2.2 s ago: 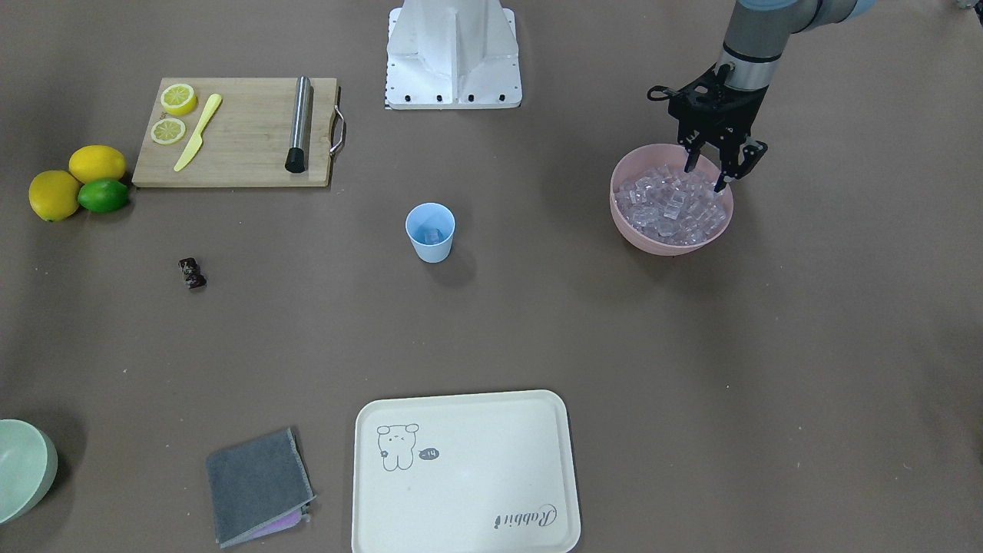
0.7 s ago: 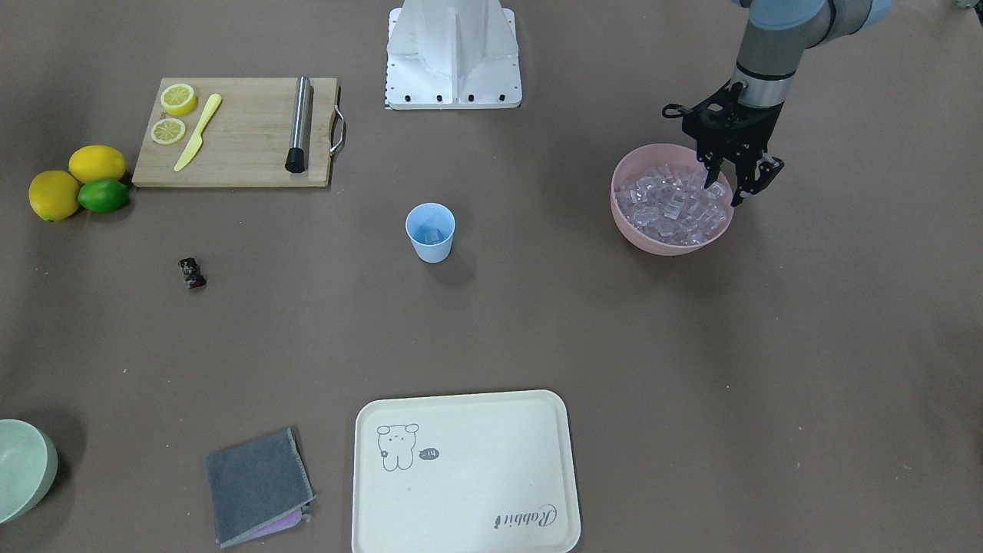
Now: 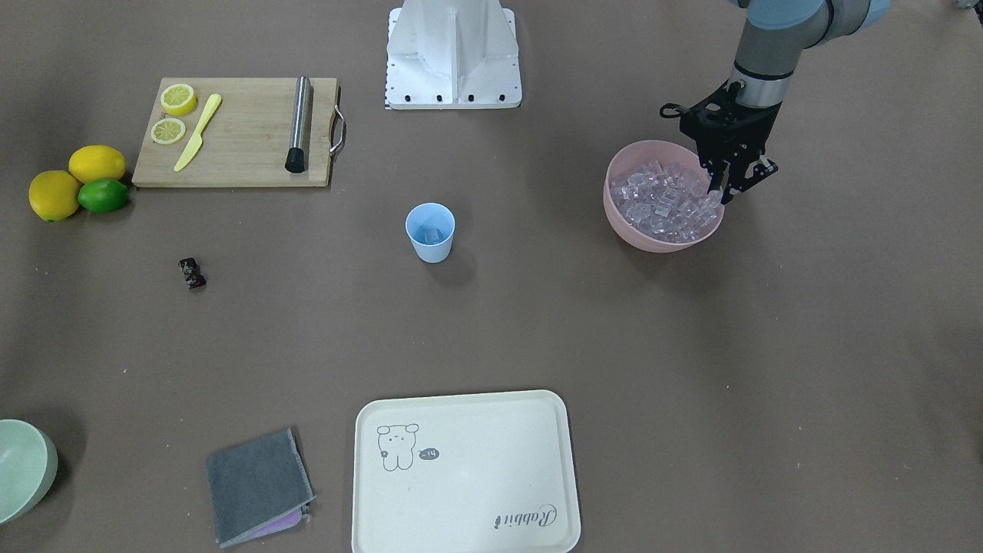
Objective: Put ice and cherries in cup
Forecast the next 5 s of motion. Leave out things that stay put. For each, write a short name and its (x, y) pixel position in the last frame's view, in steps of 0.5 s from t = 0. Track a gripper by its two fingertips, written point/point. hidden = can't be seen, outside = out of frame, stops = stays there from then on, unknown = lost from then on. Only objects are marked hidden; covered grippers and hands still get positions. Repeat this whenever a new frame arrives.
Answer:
clear ice cube: (714, 198) (714, 194) (688, 197) (612, 212) (550, 215) (496, 212) (442, 210) (428, 222) (432, 232) stops
robot's left gripper: (724, 202)/(713, 195) (722, 200)/(711, 193) (716, 199)/(705, 192) (635, 218)/(622, 210) (527, 204)/(514, 198) (463, 208)/(449, 203) (435, 210)/(421, 206) (438, 211)/(418, 204) (473, 209)/(423, 183) (548, 196)/(494, 176) (717, 167)/(651, 160)

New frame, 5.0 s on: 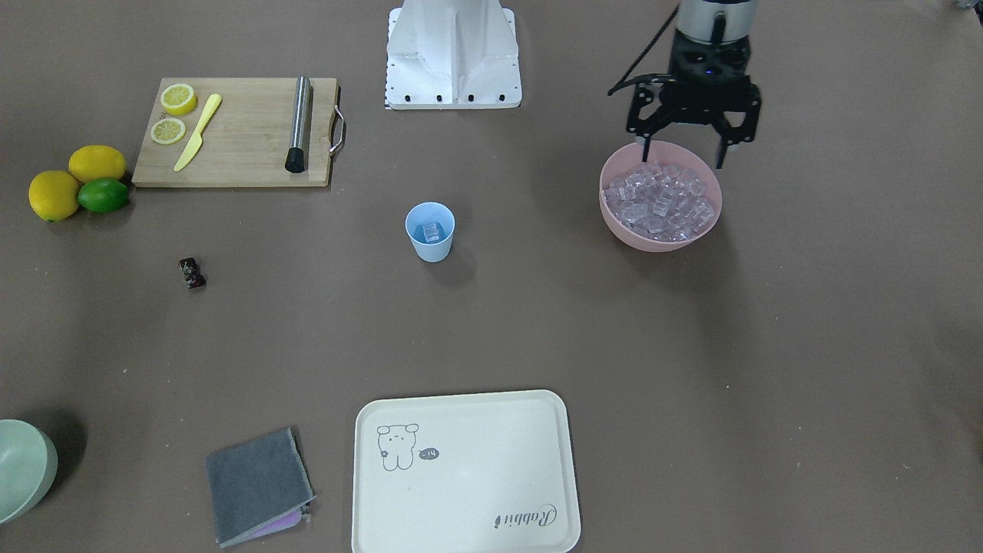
dark cherries: (192, 273) (192, 273) (192, 273) (192, 273) (192, 273) (192, 273) (192, 273) (211, 273) (264, 273) (327, 259) (405, 224)
robot's left gripper: (711, 167)/(645, 160) (943, 163)/(865, 153) outside outside outside outside outside stops
robot's right gripper: outside (88, 255)/(16, 261) (187, 260)/(117, 260) (225, 249)/(161, 252) (222, 257)/(162, 262) (204, 270)/(159, 275) (199, 274)/(159, 278) (180, 278)/(179, 278) (222, 277)/(222, 277) (338, 259)/(338, 259) (429, 211)/(429, 211)

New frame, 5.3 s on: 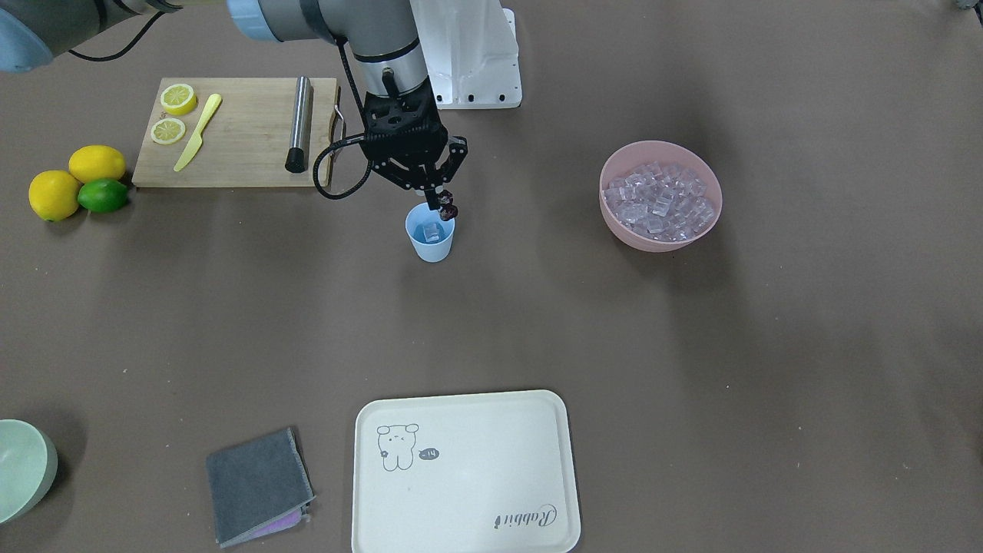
dark cherries: (445, 206) (425, 229) stops
robot's right gripper: (436, 207)/(436, 207) (424, 212)/(416, 213) (434, 202)/(388, 208) (394, 220)/(335, 223) (230, 243)/(158, 258) outside outside outside outside stops

